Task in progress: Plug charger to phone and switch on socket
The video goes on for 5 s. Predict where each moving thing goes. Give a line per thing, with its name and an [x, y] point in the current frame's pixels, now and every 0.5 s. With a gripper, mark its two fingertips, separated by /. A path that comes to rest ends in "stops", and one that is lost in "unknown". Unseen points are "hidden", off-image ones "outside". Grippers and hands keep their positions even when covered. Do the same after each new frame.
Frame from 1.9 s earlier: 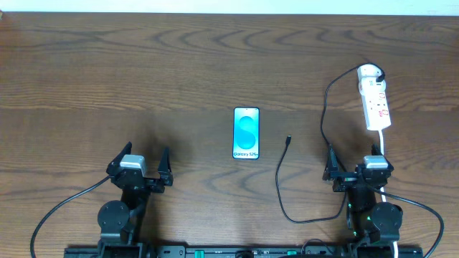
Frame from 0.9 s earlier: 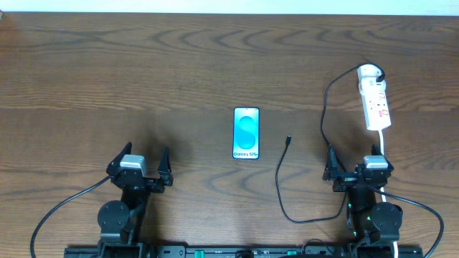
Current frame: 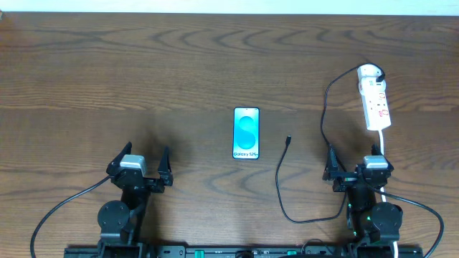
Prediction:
robot's left gripper: [132, 144]/[166, 149] [132, 144]/[166, 149] [135, 144]/[169, 149] [153, 138]/[185, 155] [141, 123]/[176, 135] [176, 111]/[202, 110] [187, 119]/[220, 114] [220, 110]/[251, 109] [222, 112]/[253, 111] [225, 116]/[255, 115] [230, 118]/[261, 118]

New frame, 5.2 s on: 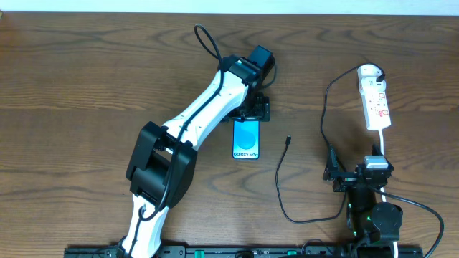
robot's left gripper: [230, 119]/[261, 119] [230, 119]/[261, 119] [229, 122]/[259, 122] [227, 129]/[256, 129] [229, 128]/[258, 128] [231, 128]/[260, 127] [232, 126]/[262, 125] [231, 123]/[260, 123] [232, 130]/[260, 130] stops

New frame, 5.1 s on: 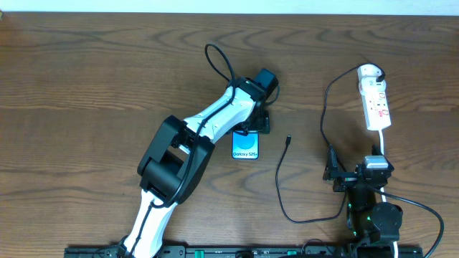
blue-screen Galaxy phone: [245, 133] [246, 133] [247, 133] [247, 133] [247, 133] [247, 133] [246, 133] [248, 132] [248, 109] [239, 89] [233, 85]
robot's left gripper: [231, 131]/[259, 131] [233, 133]/[261, 134] [234, 134]/[262, 135] [234, 134]/[262, 135] [236, 133]/[261, 134] [235, 133]/[260, 134] [232, 136]/[257, 137] [238, 135]/[263, 132] [252, 114]/[266, 99] [234, 97]/[239, 74] [231, 97]/[235, 70]

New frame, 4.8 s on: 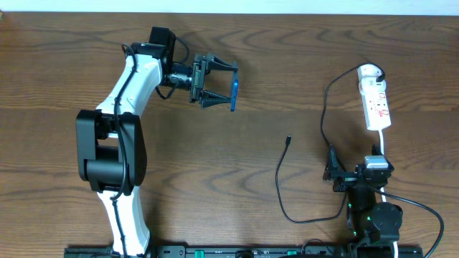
blue-screen Galaxy phone: [235, 86] [232, 83] [226, 75] [224, 72] [224, 72] [224, 73] [224, 74] [223, 75] [220, 77] stops
robot's left gripper: [232, 97]/[236, 71] [229, 93]/[233, 66] [223, 84]/[225, 55] [223, 85]/[225, 54] [223, 85]/[225, 54] [223, 85]/[225, 54] [222, 85]/[225, 55] [221, 85]/[225, 56] [218, 86]/[224, 58] [212, 87]/[220, 60] [214, 88]/[222, 61]
robot's right gripper: [331, 146]/[371, 145] [331, 146]/[371, 145] [331, 146]/[371, 145] [325, 146]/[365, 141] [319, 162]/[357, 137] [298, 118]/[326, 88] [274, 130]/[274, 97] [258, 101]/[283, 96] [227, 96]/[267, 87] [219, 82]/[257, 80] [217, 79]/[243, 80]

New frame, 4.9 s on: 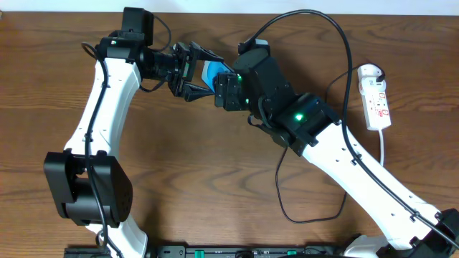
blue-screen Galaxy phone: [218, 79] [218, 79] [219, 79] [220, 78] [220, 78] [220, 78] [230, 76] [244, 75] [249, 69] [240, 68] [234, 67]
robot's left gripper: [214, 88]/[222, 61] [215, 88]/[222, 60] [215, 88]/[223, 60] [216, 88]/[224, 60] [216, 88]/[224, 60] [217, 88]/[224, 60] [216, 89]/[224, 59] [218, 90]/[226, 57] [220, 85]/[226, 54] [222, 82]/[225, 57] [223, 82]/[226, 56]
robot's right gripper: [215, 80]/[245, 80] [219, 80]/[238, 81] [222, 79]/[234, 79] [220, 76]/[231, 77] [222, 76]/[227, 76] [225, 76]/[225, 76] [226, 75]/[226, 75] [243, 67]/[243, 67] [257, 69]/[257, 69] [248, 68]/[248, 68] [246, 69]/[246, 69]

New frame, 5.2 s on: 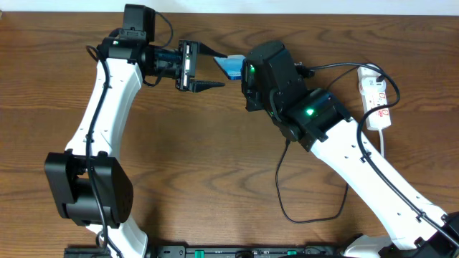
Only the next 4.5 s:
blue-screen Galaxy phone: [234, 67] [233, 67] [233, 65] [234, 66] [234, 66] [232, 67] [222, 71] [214, 74] stops
robot's left gripper: [224, 81]/[227, 58] [233, 76]/[236, 55] [233, 73]/[235, 58] [234, 69]/[235, 62] [234, 66]/[234, 65] [232, 64]/[233, 63] [228, 66]/[228, 65] [214, 76]/[215, 76] stops
robot's right gripper: [246, 69]/[246, 69] [245, 68]/[245, 68] [244, 66]/[244, 67] [241, 67]/[241, 68] [242, 55]/[241, 80] [267, 37]/[279, 75] [309, 79]/[339, 105] [297, 119]/[330, 136] [284, 136]/[308, 145] [274, 141]/[299, 151]

